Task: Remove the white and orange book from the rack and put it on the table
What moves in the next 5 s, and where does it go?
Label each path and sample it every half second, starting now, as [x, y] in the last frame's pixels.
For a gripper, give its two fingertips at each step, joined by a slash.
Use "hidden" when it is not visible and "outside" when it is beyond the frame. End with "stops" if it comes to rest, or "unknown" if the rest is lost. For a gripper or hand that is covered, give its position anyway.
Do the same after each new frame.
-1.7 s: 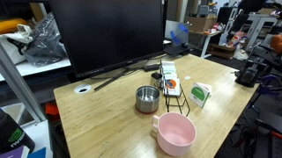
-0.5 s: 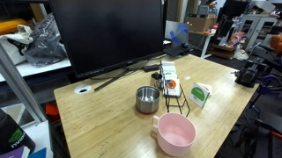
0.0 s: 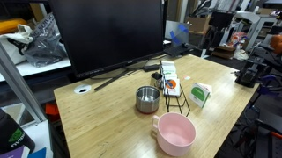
gripper: [204, 49]/[207, 55] [185, 60]/[188, 65] [184, 59]/[188, 65] [182, 63]/[185, 69] [177, 71]/[181, 76] [174, 74]/[178, 78] [172, 77]/[176, 80] [170, 79]/[175, 83] [171, 80]/[176, 84] [173, 82]/[178, 84] [174, 85]/[176, 86]

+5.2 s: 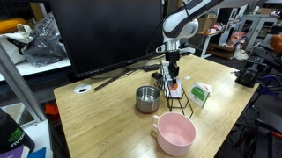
white and orange book: [174, 89] [174, 81] [176, 74] [179, 68] [185, 65] [186, 65] [188, 62] [192, 62] [194, 66] [192, 70] [190, 72]
black wire rack: [175, 90] [175, 90] [175, 90] [175, 90] [177, 87] [178, 84] stops
white and blue book: [172, 83] [171, 83] [171, 82] [171, 82] [173, 80] [175, 78] stops
gripper: [173, 83]/[174, 84] [174, 75]/[175, 75] [178, 69]/[179, 69] [180, 60]/[181, 61] [188, 60]/[188, 61] [189, 60]/[188, 61] [189, 59]/[189, 60] [197, 55]/[196, 56] [198, 61]/[197, 62] [194, 66]/[193, 67] [192, 67]/[190, 68]

